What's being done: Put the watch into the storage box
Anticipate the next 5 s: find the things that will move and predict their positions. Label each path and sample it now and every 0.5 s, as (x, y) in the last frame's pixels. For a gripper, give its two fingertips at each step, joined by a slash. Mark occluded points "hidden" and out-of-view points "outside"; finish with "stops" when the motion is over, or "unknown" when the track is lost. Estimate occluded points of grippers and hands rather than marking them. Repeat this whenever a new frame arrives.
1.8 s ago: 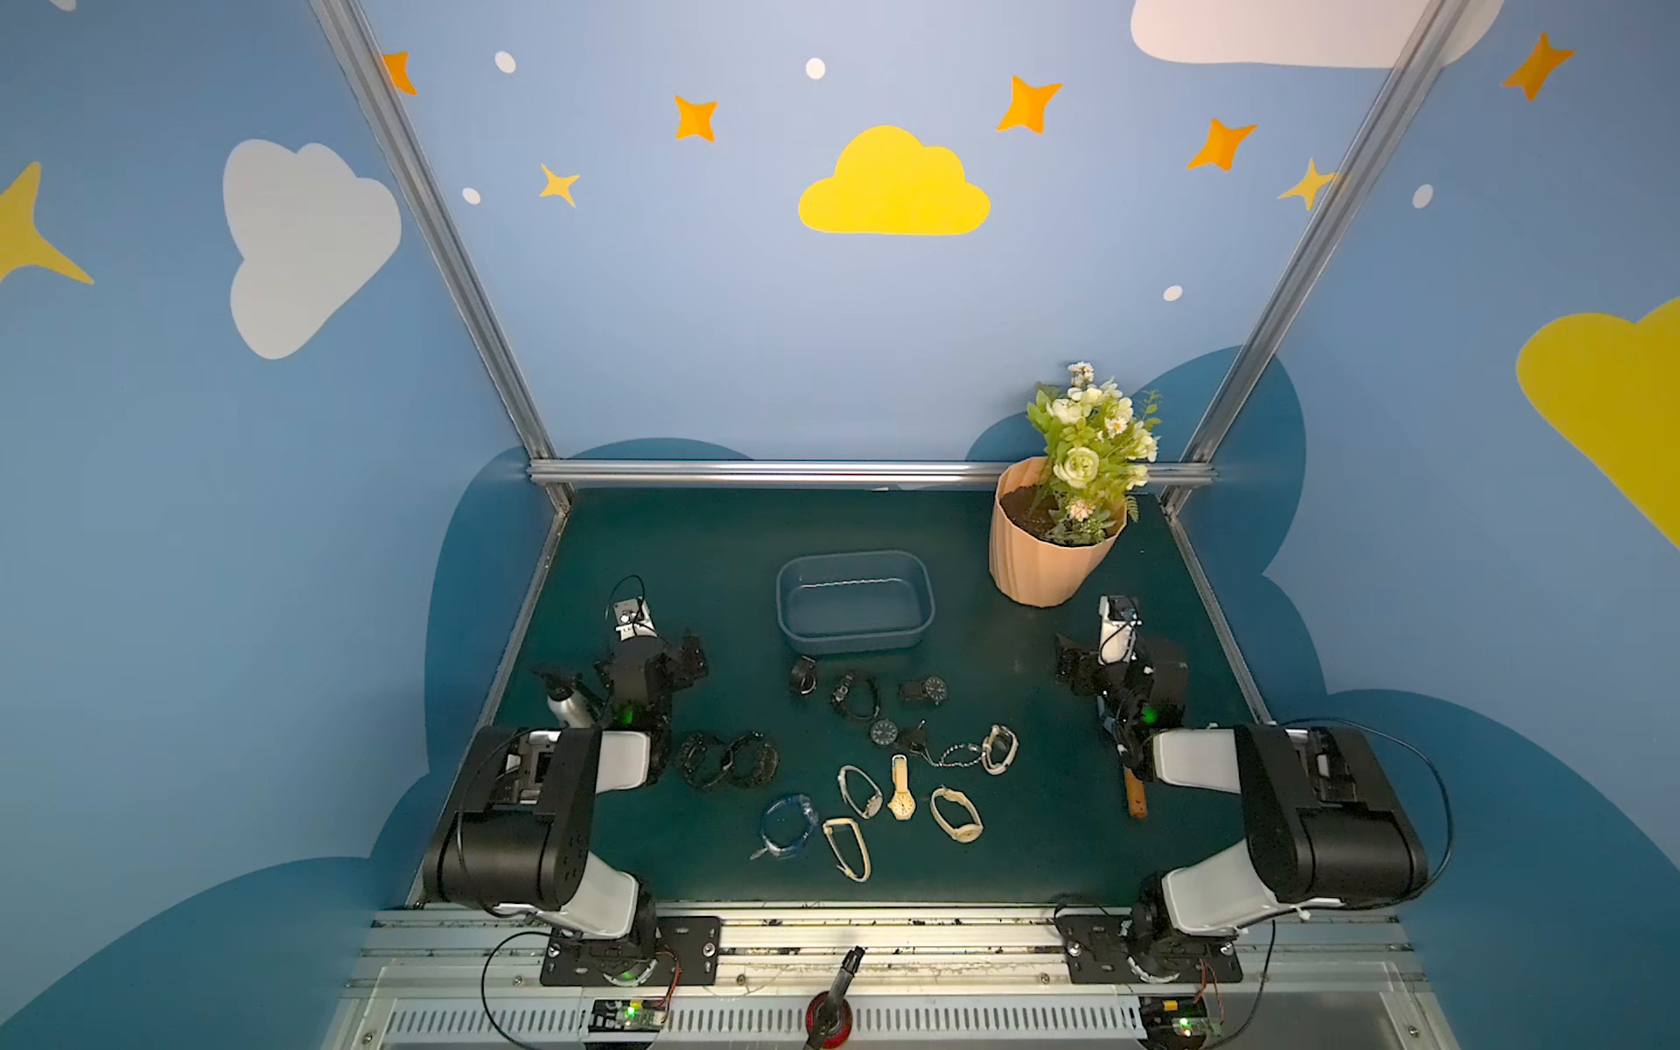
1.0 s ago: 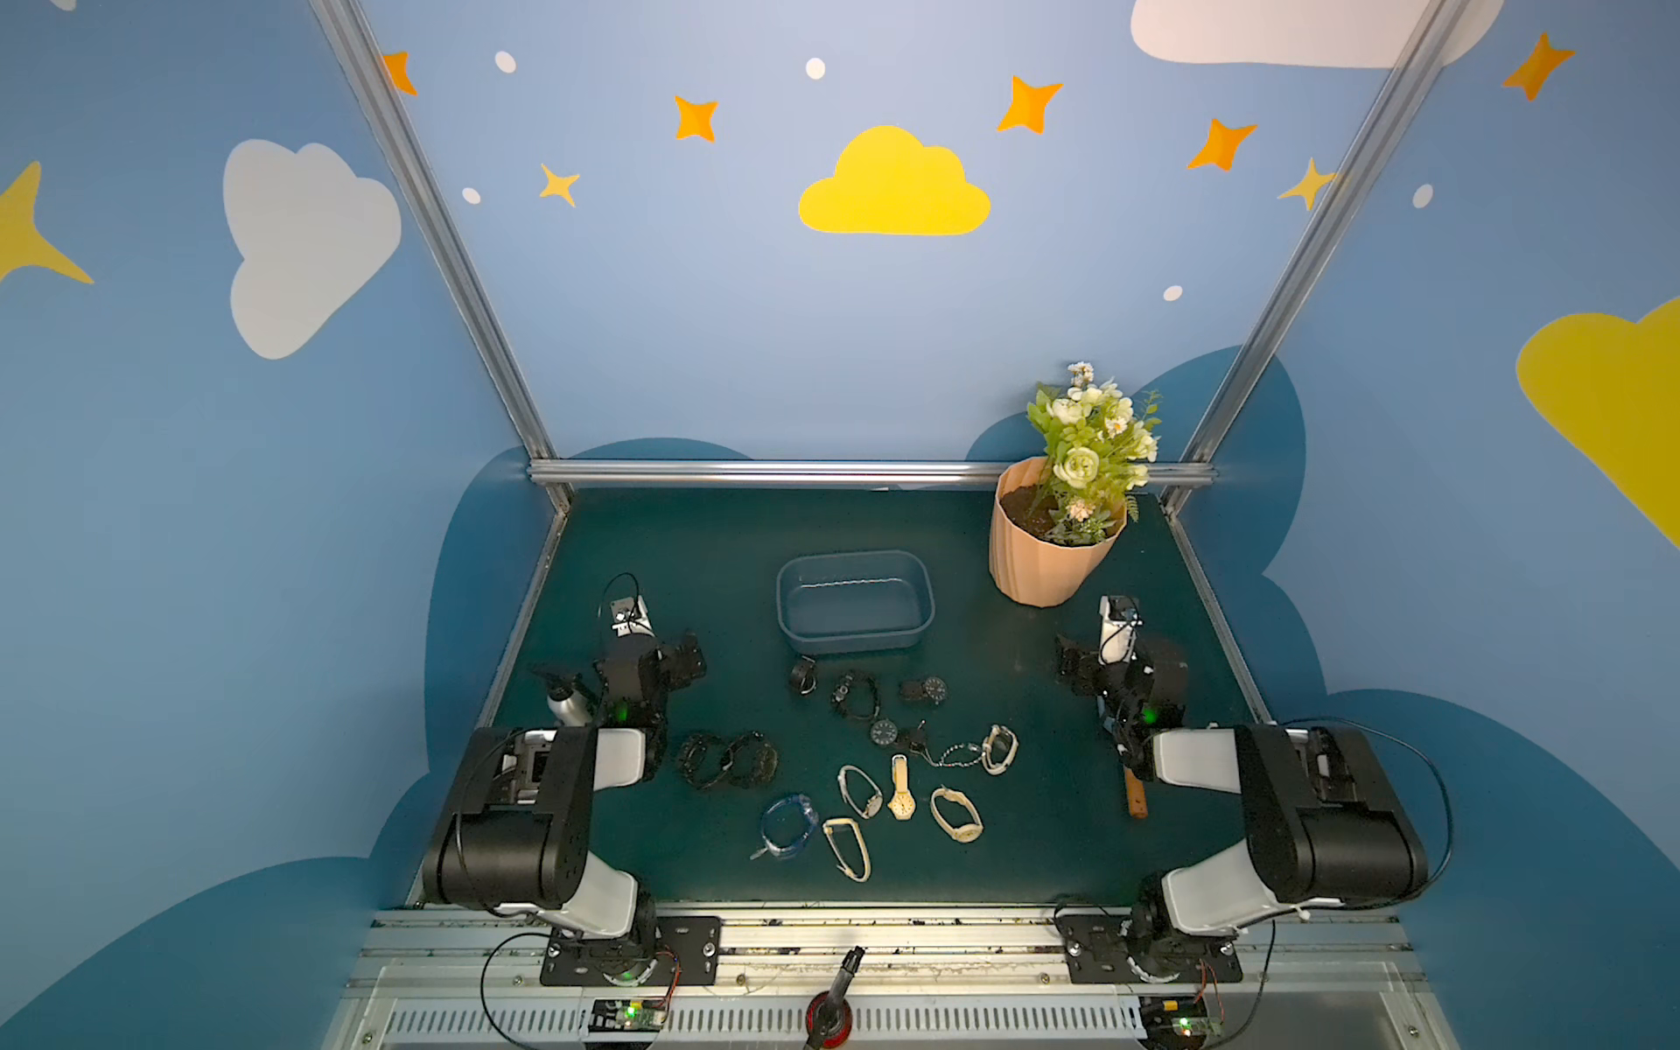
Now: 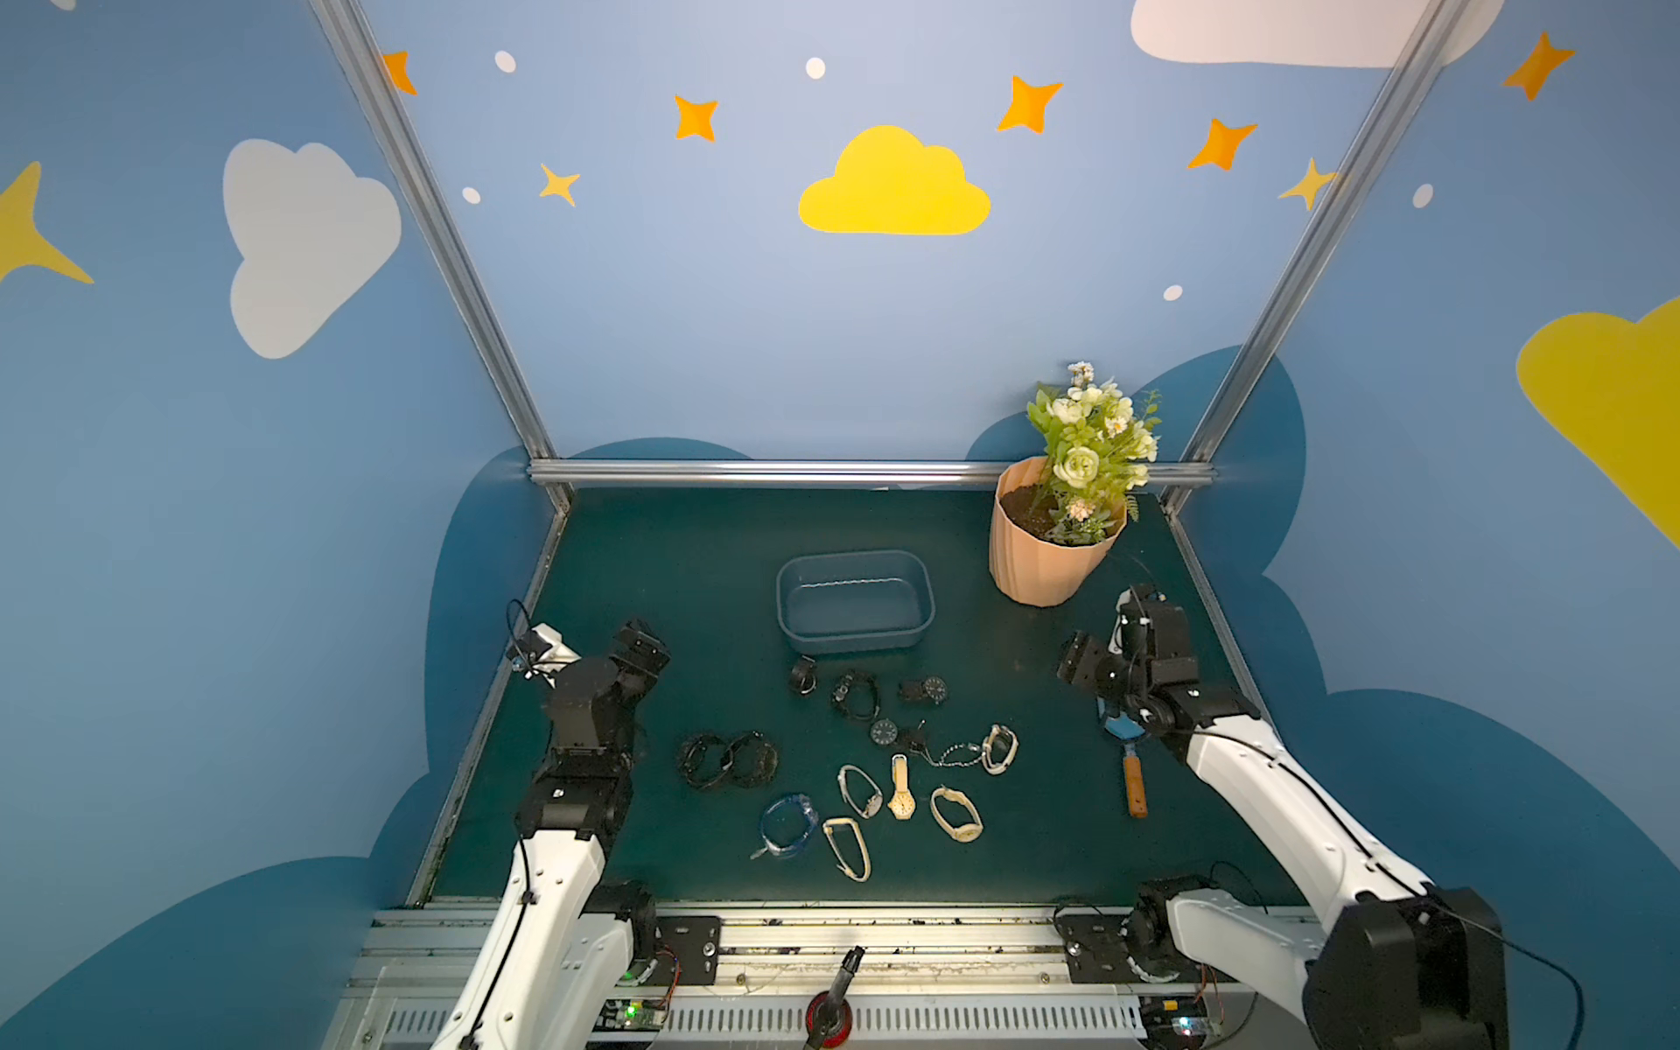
white watch: (1000, 748) (1000, 748) (1000, 748) (1001, 743) (1003, 708) (982, 629) (916, 573) (891, 583) stops
left gripper: (635, 622)/(667, 654) (682, 624)/(705, 658) (726, 627)/(741, 665) (754, 637)/(767, 677) (756, 633)/(767, 675) (744, 637)/(757, 681) (734, 657)/(747, 700) (734, 667)/(747, 711) (732, 671)/(746, 718) (728, 674)/(743, 723) (727, 685)/(741, 733)
right gripper: (1076, 635)/(1060, 675) (1038, 683)/(1028, 723) (1007, 726)/(1003, 760) (1006, 736)/(1004, 749) (1009, 700)/(1006, 713) (987, 621)/(987, 634) (921, 563)/(921, 576) (892, 569)/(894, 582) (885, 566)/(888, 587) (883, 554)/(885, 586) (918, 576)/(920, 618)

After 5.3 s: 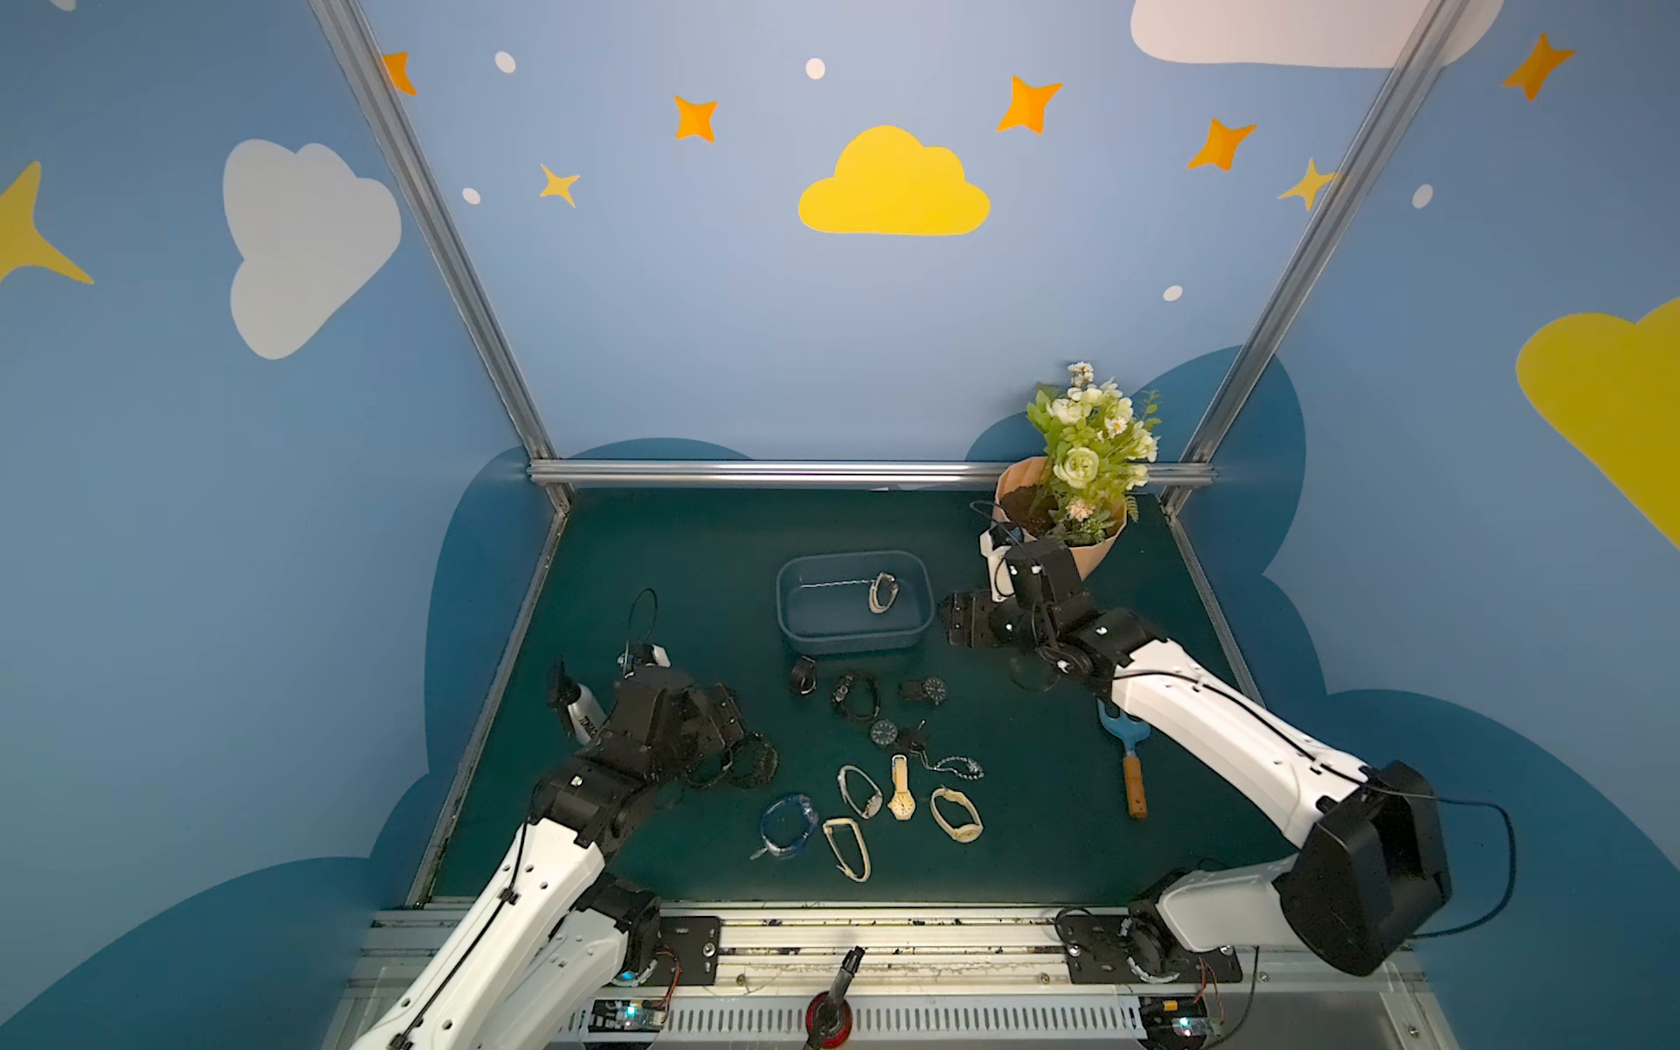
black watch: (701, 761) (701, 761) (703, 761) (706, 761) (711, 742) (716, 720) (752, 683) (793, 645) (834, 606) stops
left gripper: (727, 693)/(740, 740) (723, 714)/(733, 759) (728, 729)/(733, 761) (734, 744)/(735, 761) (738, 727)/(740, 743) (742, 706)/(745, 722) (779, 670)/(781, 685) (821, 632)/(822, 646) (863, 593)/(863, 606) (869, 584)/(869, 607) (875, 566)/(875, 605)
right gripper: (948, 596)/(950, 646) (948, 598)/(950, 648) (948, 601)/(949, 651) (948, 603)/(948, 653) (951, 605)/(950, 655) (955, 606)/(953, 656) (966, 612)/(964, 662) (978, 619)/(977, 669) (991, 626)/(990, 676) stops

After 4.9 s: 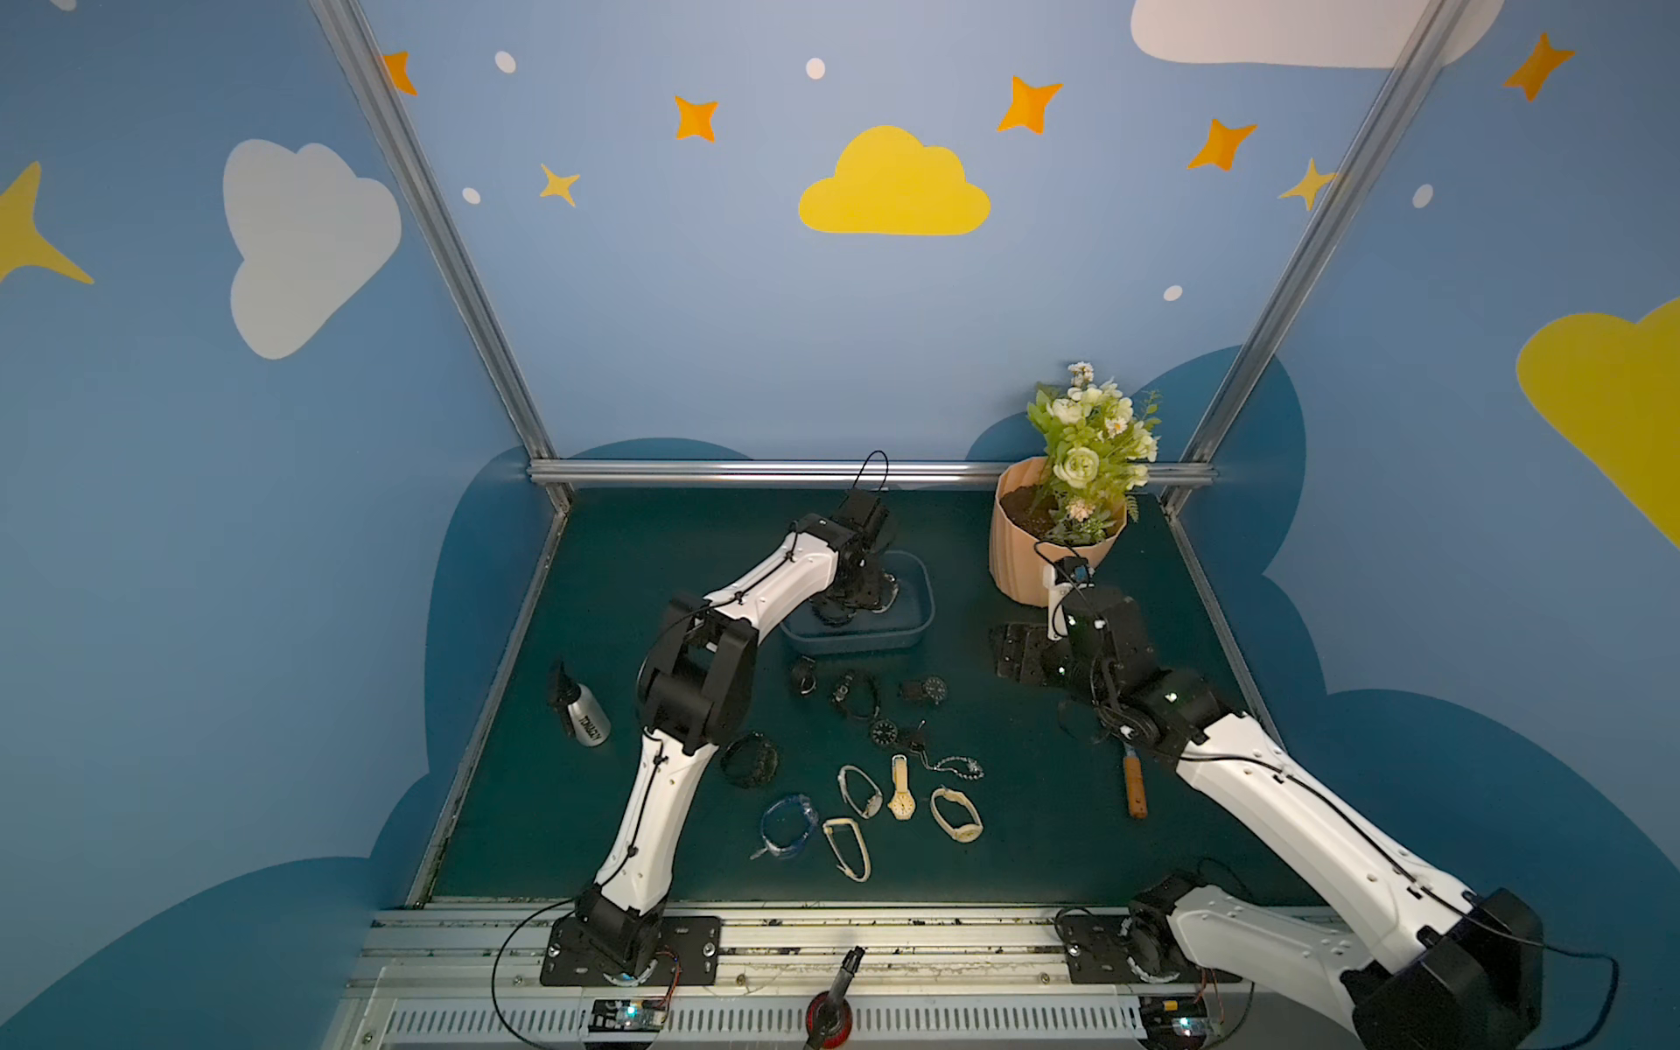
left gripper: (874, 572)/(874, 609) (876, 550)/(878, 594) (810, 626)/(818, 673) (790, 643)/(802, 692) (788, 640)/(801, 690) (772, 646)/(788, 693) stops
right gripper: (998, 627)/(998, 677) (995, 627)/(995, 677) (984, 638)/(984, 688) (970, 680)/(969, 728) (955, 730)/(953, 774) (942, 740)/(942, 777) (927, 730)/(927, 766) (932, 741)/(932, 766) stops

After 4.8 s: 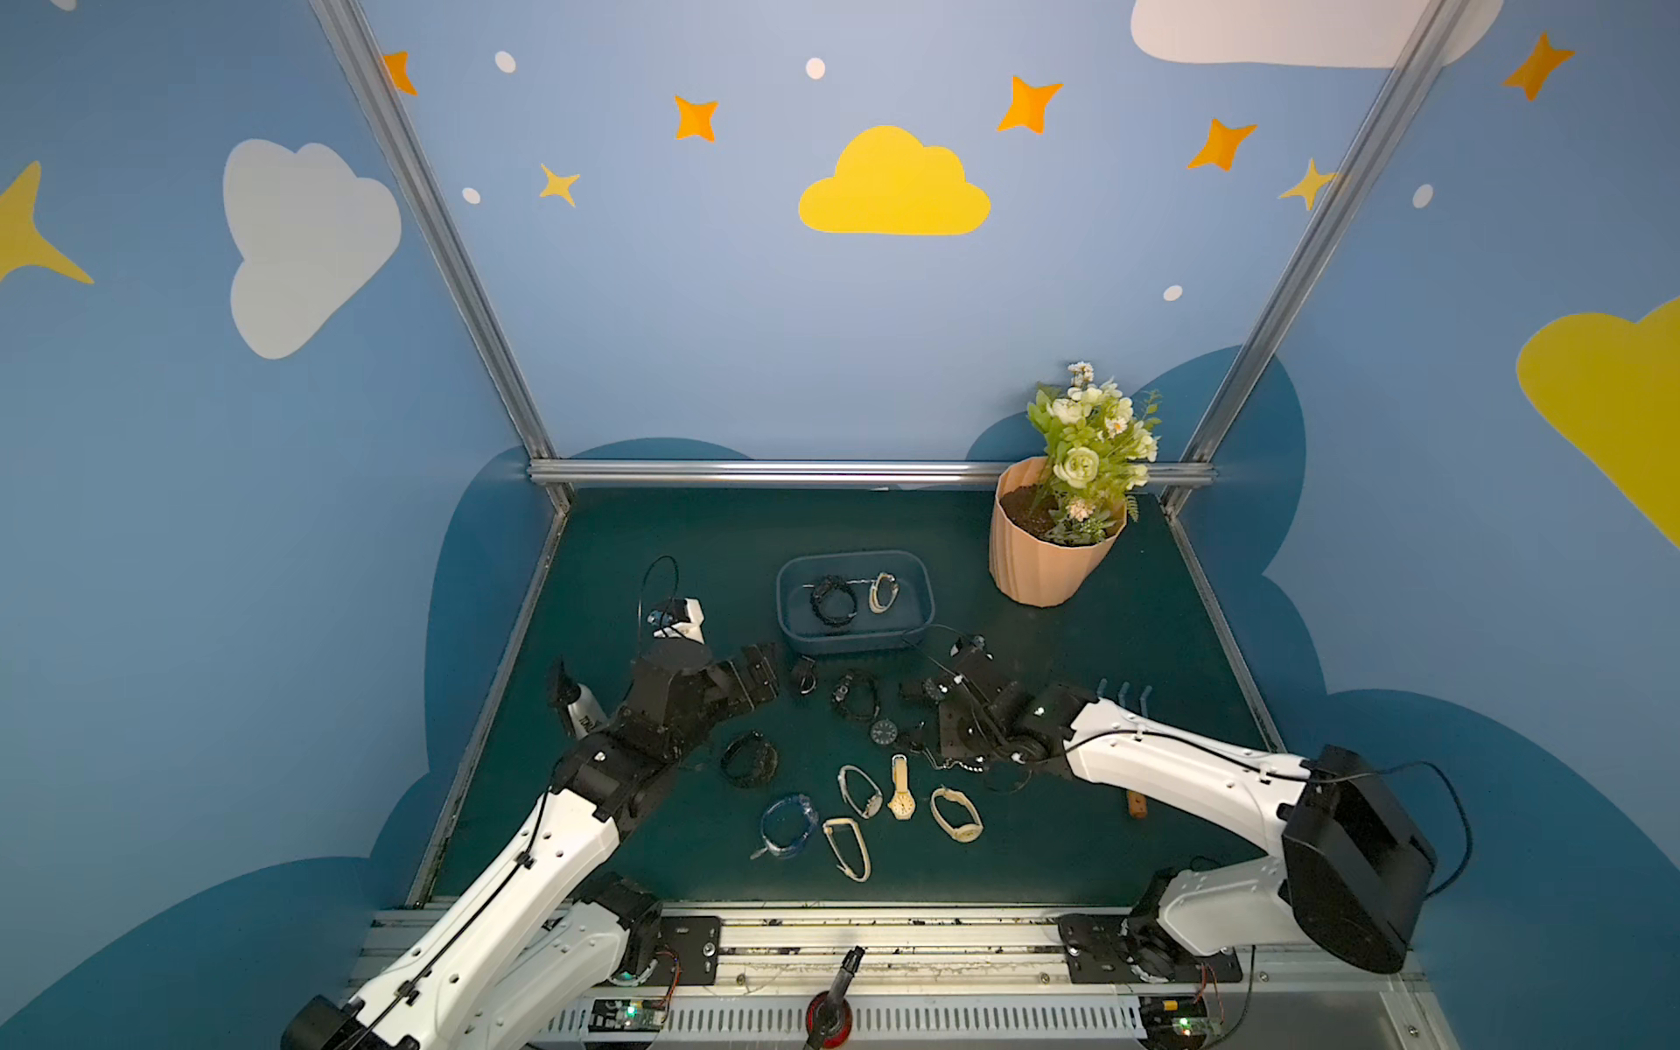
thin silver watch: (958, 764) (958, 764) (958, 764) (958, 764) (959, 764) (961, 764) (961, 762) (963, 750) (942, 651) (922, 600) (910, 598)
left gripper: (761, 646)/(777, 693) (759, 647)/(775, 694) (756, 648)/(772, 695) (754, 650)/(770, 696) (753, 652)/(768, 698) (753, 654)/(766, 701) (751, 654)/(764, 701) (749, 656)/(762, 703) (746, 664)/(759, 711) (739, 683)/(752, 731) (738, 698)/(751, 745)
right gripper: (940, 740)/(942, 761) (939, 751)/(944, 772) (937, 762)/(945, 783) (937, 766)/(945, 783) (941, 765)/(950, 778) (948, 761)/(958, 772) (948, 759)/(956, 768) (953, 747)/(961, 755) (930, 643)/(936, 652) (911, 588)/(916, 598) (902, 581)/(907, 597)

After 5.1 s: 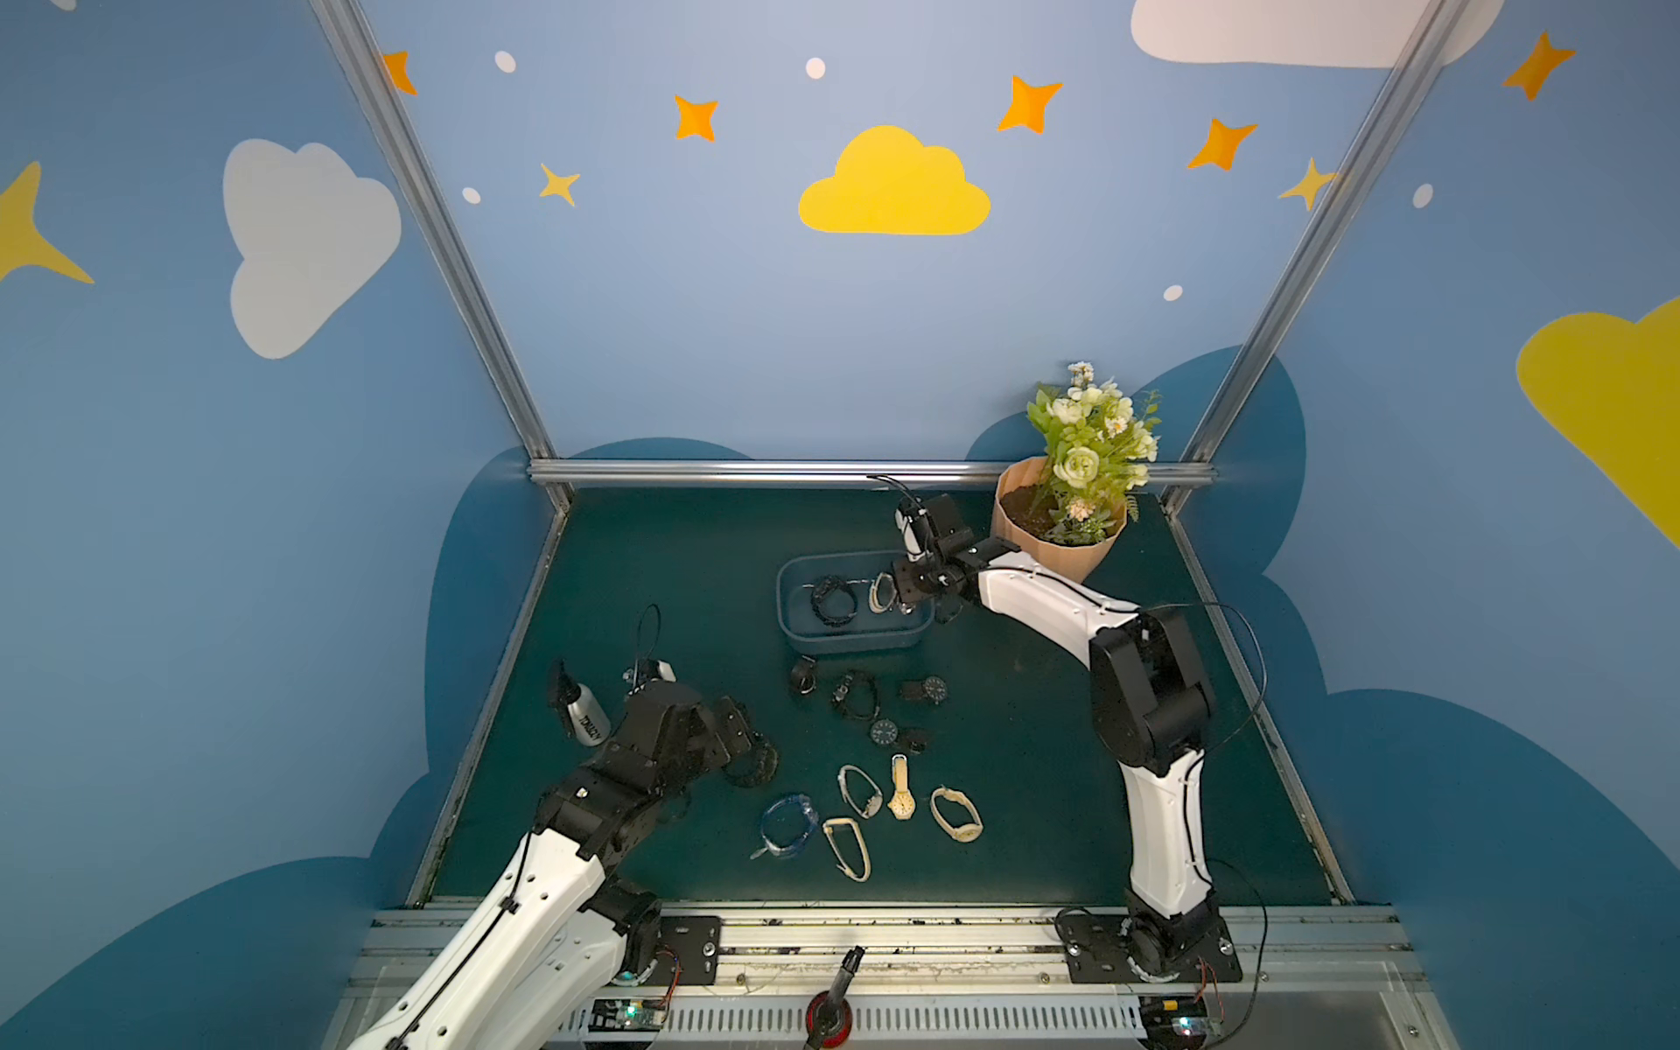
black watch: (751, 761) (751, 761) (751, 761) (754, 758) (761, 740) (793, 671) (835, 614) (853, 603) stops
left gripper: (738, 701)/(751, 748) (734, 723)/(747, 763) (740, 736)/(747, 771) (746, 745)/(750, 765) (752, 732)/(754, 745) (779, 665)/(781, 678) (832, 604)/(833, 617) (863, 592)/(863, 606) (869, 577)/(869, 614) (854, 547)/(860, 596) (801, 631)/(811, 677)
right gripper: (900, 580)/(906, 598) (919, 560)/(924, 598) (927, 602)/(934, 650) (932, 630)/(936, 677) (931, 635)/(933, 682) (931, 639)/(934, 686) (941, 647)/(944, 694) (950, 653)/(953, 703) (953, 654)/(953, 703) (954, 659)/(956, 709) (962, 679)/(964, 728)

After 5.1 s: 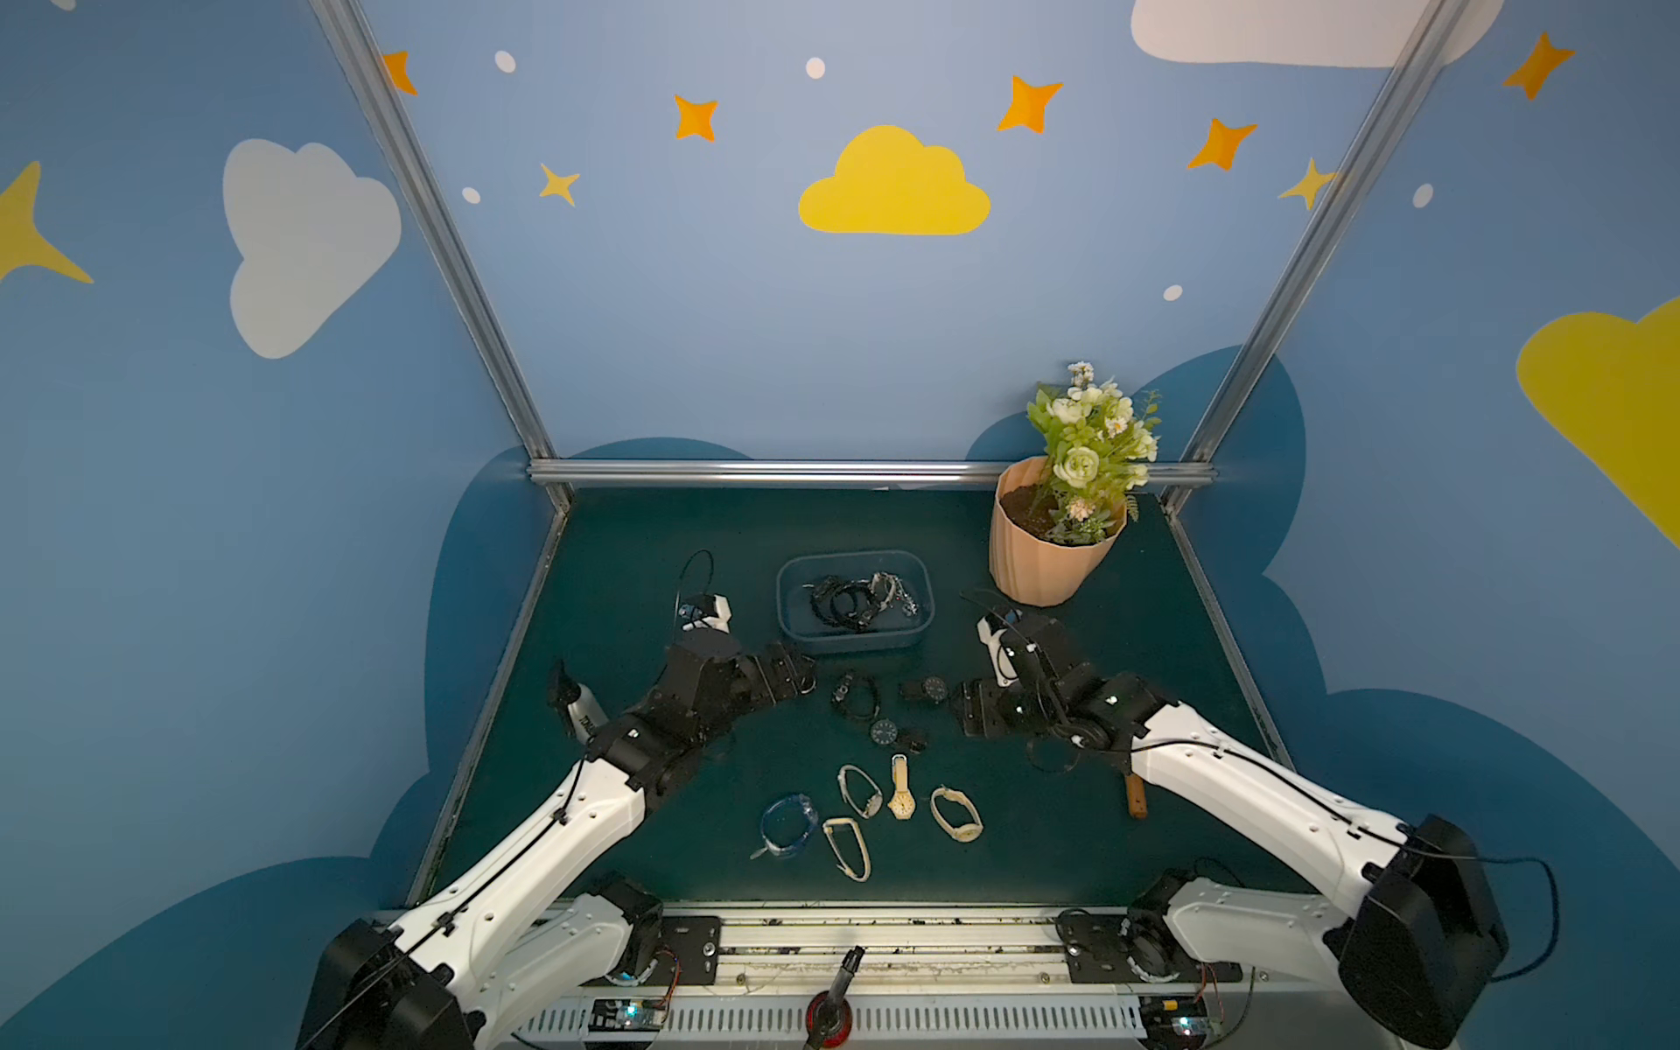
beige watch: (955, 814) (955, 814) (955, 814) (949, 773) (938, 717) (920, 640) (902, 598) stops
left gripper: (790, 648)/(801, 693) (793, 638)/(809, 685) (793, 638)/(809, 685) (786, 640)/(802, 687) (777, 648)/(793, 695) (764, 665)/(780, 712) (757, 676)/(772, 723) (760, 677)/(773, 724) (765, 677)/(777, 724) (776, 676)/(785, 722) (793, 669)/(798, 711)
right gripper: (963, 682)/(966, 732) (961, 774)/(963, 816) (961, 798)/(966, 814) (956, 765)/(959, 779) (945, 715)/(948, 728) (924, 637)/(929, 650) (906, 595)/(911, 608) (894, 583)/(899, 603) (906, 577)/(910, 613) (931, 588)/(934, 637) (927, 651)/(929, 698)

